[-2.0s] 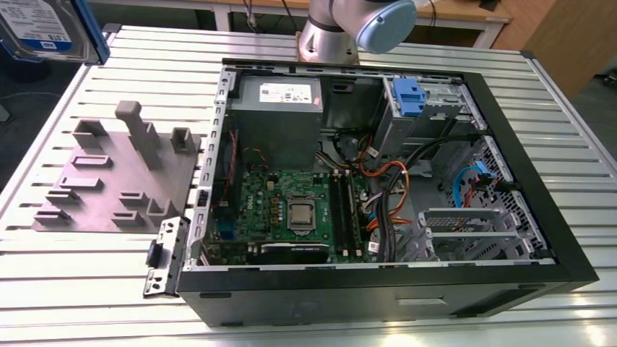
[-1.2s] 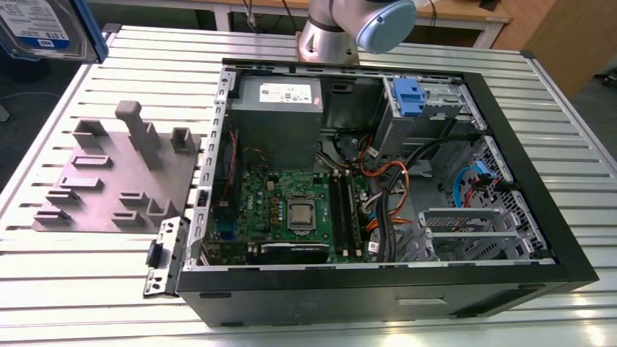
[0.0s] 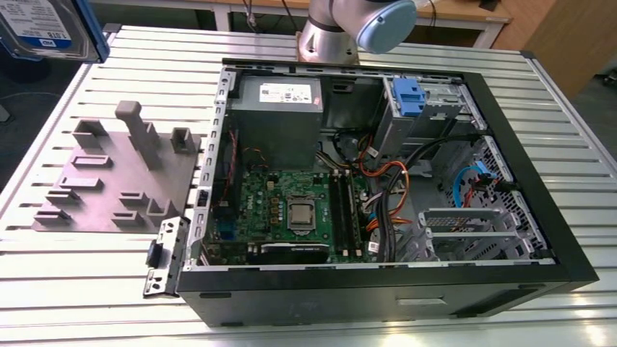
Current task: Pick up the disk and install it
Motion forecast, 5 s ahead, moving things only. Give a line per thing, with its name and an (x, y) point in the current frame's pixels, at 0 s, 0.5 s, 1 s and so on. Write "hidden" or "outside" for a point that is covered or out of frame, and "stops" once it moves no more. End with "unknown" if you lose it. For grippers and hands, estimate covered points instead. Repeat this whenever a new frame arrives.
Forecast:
hard disk in blue caddy: (49, 25) (51, 25) (52, 25) (53, 25) (55, 25) (57, 25) (58, 25) (59, 25) stops

